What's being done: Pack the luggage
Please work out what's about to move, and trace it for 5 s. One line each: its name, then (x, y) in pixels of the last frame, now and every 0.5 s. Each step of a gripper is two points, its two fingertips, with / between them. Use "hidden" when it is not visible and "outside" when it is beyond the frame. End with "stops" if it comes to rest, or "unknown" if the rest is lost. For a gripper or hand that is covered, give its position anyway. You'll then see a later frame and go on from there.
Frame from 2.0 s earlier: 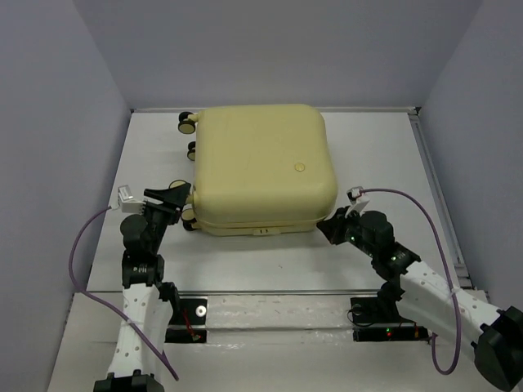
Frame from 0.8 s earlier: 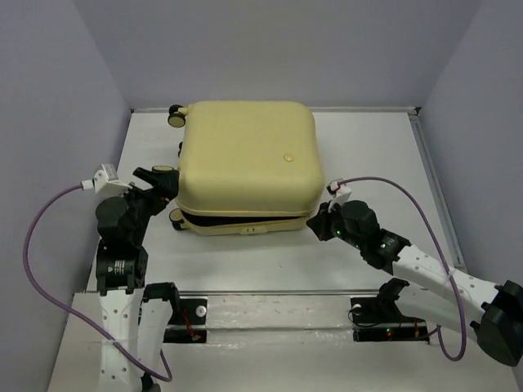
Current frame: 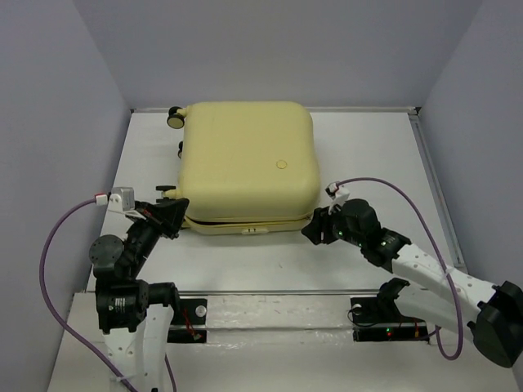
yellow hard-shell suitcase: (247, 167) (247, 167) (247, 167) (247, 167) (248, 167) (248, 167) (249, 167) (259, 162) (263, 160) (271, 164) (275, 170)
robot's left gripper: (186, 197)/(187, 197) (234, 203)/(235, 204) (268, 253)/(270, 254) (247, 230)/(263, 227) (216, 238)/(229, 228) (205, 234)/(218, 223) (207, 229)/(217, 220) (218, 212)/(218, 212) (222, 210)/(222, 210) (234, 216)/(234, 216) (216, 190)/(241, 186)
robot's right gripper: (301, 230)/(312, 226) (300, 227)/(307, 225) (304, 223)/(304, 223) (309, 225)/(309, 224) (309, 225)/(309, 225) (309, 226)/(309, 226) (308, 227)/(308, 227) (299, 233)/(300, 233) (261, 227)/(262, 227) (242, 229)/(242, 228) (265, 240)/(266, 240)

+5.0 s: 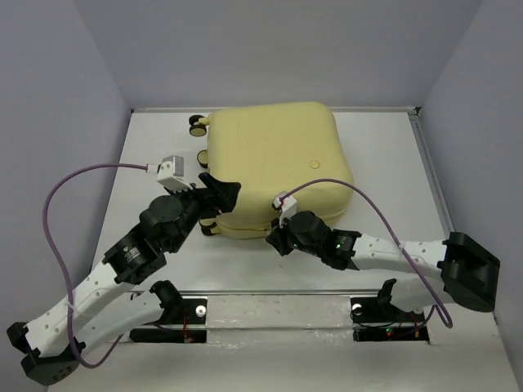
yellow hard-shell suitcase: (275, 170) (279, 172) (283, 170) (286, 161) (288, 157) (295, 149) (293, 147) (288, 148) stops
robot's left gripper: (216, 190)/(241, 185) (201, 201)/(228, 199) (233, 198)/(250, 202) (256, 216)/(270, 221) (282, 221)/(292, 224) (300, 205)/(310, 204) (297, 201)/(306, 198) (283, 207)/(297, 203) (284, 205)/(295, 200) (280, 201)/(290, 194) (250, 203)/(262, 201)
robot's right gripper: (266, 240)/(266, 240) (289, 232)/(289, 232) (301, 225)/(301, 225) (318, 208)/(319, 208) (316, 206)/(316, 206) (300, 222)/(300, 222) (270, 215)/(270, 215) (267, 236)/(282, 229) (270, 233)/(291, 222) (261, 213)/(282, 205) (276, 207)/(293, 203)

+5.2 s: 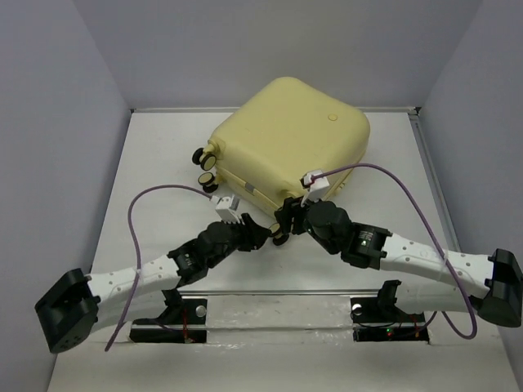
yellow hard-shell suitcase: (288, 150) (287, 149) (285, 147) (284, 146) (283, 145) (282, 157) (288, 170) (292, 173) (294, 169) (303, 164) (301, 162)
robot's left gripper: (259, 228)/(269, 228) (273, 225)/(287, 228) (271, 217)/(283, 219) (269, 213)/(277, 214) (270, 213)/(283, 214) (267, 211)/(267, 211) (218, 199)/(218, 199) (209, 200)/(209, 200) (192, 193)/(192, 193) (220, 196)/(220, 196) (253, 222)/(253, 222)
robot's right gripper: (276, 208)/(293, 203) (271, 210)/(287, 203) (268, 210)/(284, 203) (261, 209)/(277, 202) (258, 208)/(273, 202) (270, 213)/(284, 206) (317, 228)/(330, 222) (322, 231)/(337, 227) (343, 213)/(362, 213) (353, 195)/(383, 194) (324, 186)/(353, 181)

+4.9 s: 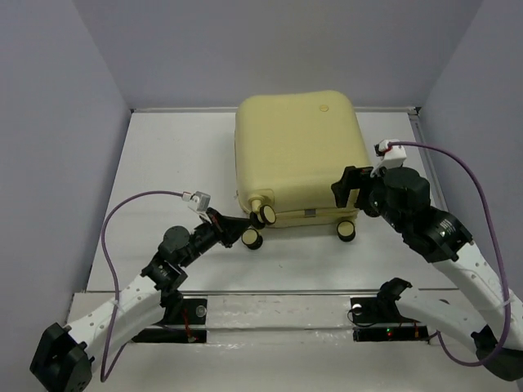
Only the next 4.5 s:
yellow hard-shell suitcase: (301, 162) (301, 162) (302, 162) (304, 161) (308, 160) (308, 160) (308, 160) (307, 162) (298, 171) (293, 176)
robot's left gripper: (250, 219)/(250, 219) (262, 219)/(262, 219) (254, 213)/(254, 213) (235, 216)/(245, 217) (249, 221)/(261, 225) (264, 224)/(265, 224) (243, 210)/(245, 210) (196, 189)/(218, 181) (165, 177)/(185, 174) (173, 179)/(194, 184)
robot's right gripper: (333, 182)/(363, 179) (255, 232)/(278, 216) (249, 225)/(273, 210) (257, 214)/(273, 205) (279, 221)/(295, 212) (279, 222)/(295, 212) (278, 225)/(293, 216) (263, 227)/(278, 217) (231, 228)/(256, 206) (365, 201)/(382, 183)

